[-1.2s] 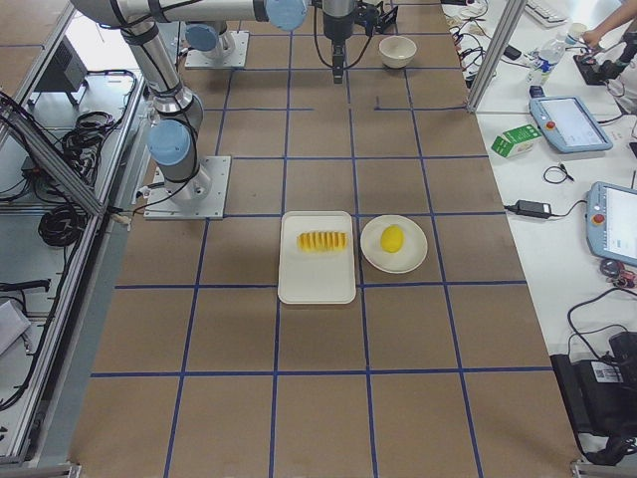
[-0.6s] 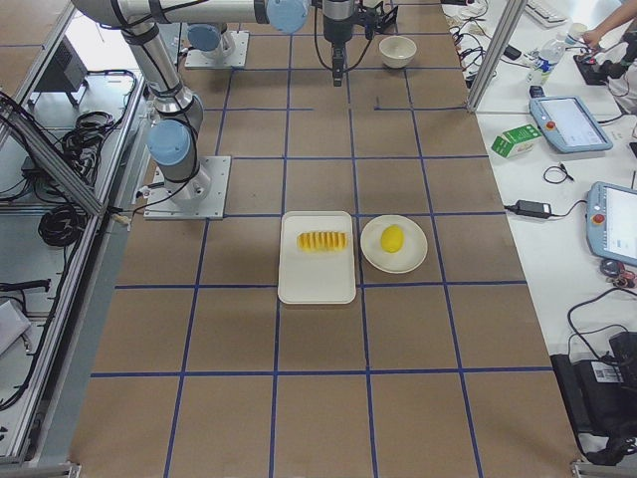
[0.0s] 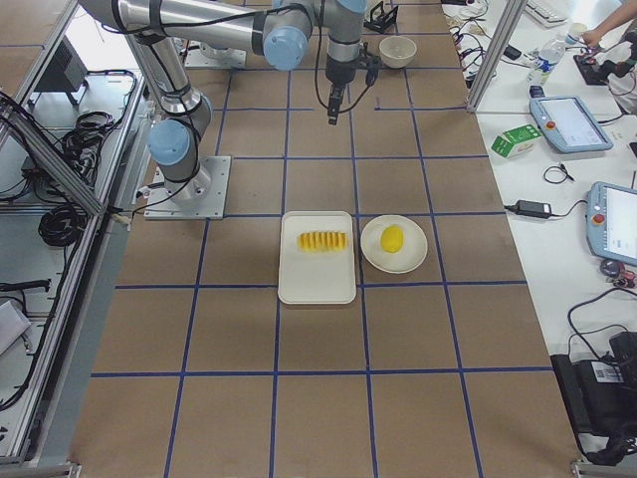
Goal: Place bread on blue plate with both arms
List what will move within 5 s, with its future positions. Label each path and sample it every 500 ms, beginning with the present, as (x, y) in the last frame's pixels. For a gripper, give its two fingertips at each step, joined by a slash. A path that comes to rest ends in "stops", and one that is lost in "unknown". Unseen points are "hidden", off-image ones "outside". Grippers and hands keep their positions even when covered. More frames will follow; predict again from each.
ridged yellow bread: (322, 241) (322, 241) (322, 241) (322, 241) (322, 241) (322, 241) (326, 239) (340, 224) (349, 186) (358, 147) (363, 119)
right gripper: (332, 124)/(332, 116) (336, 178)/(337, 169) (339, 228)/(341, 219) (330, 243)/(332, 230) (324, 251)/(326, 237) (324, 250)/(325, 238) (327, 246)/(328, 235) (341, 230)/(342, 219) (350, 191)/(350, 181) (359, 153)/(359, 143) (363, 124)/(363, 115)

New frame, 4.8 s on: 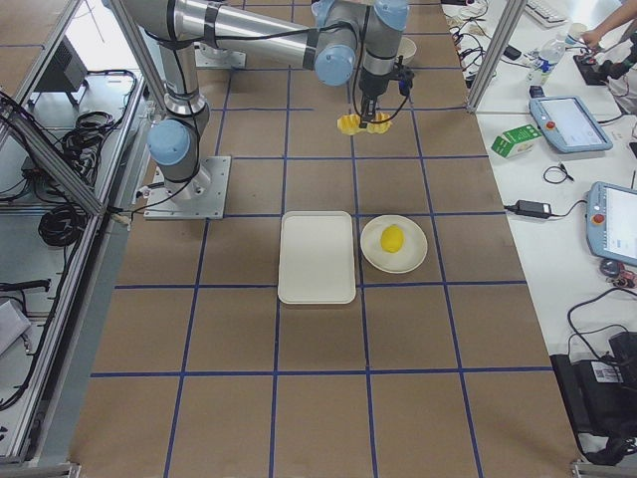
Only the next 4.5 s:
ridged yellow bread: (364, 123) (362, 113) (360, 103) (357, 95) (352, 95) (346, 95) (343, 97) stops
blue plate: hidden (346, 91) (347, 96) (347, 104) stops
right gripper: (364, 128)/(364, 119) (362, 118)/(362, 109) (360, 108)/(360, 99) (357, 99)/(357, 91) (352, 99)/(352, 91) (346, 99)/(346, 92) (343, 103)/(343, 94) (342, 107)/(342, 98) (345, 103)/(345, 94) (349, 98)/(349, 89)
left gripper: outside (347, 77)/(347, 81) (348, 81)/(348, 86) (348, 88)/(348, 93) (348, 88)/(348, 94) (348, 88)/(348, 94) outside outside outside outside

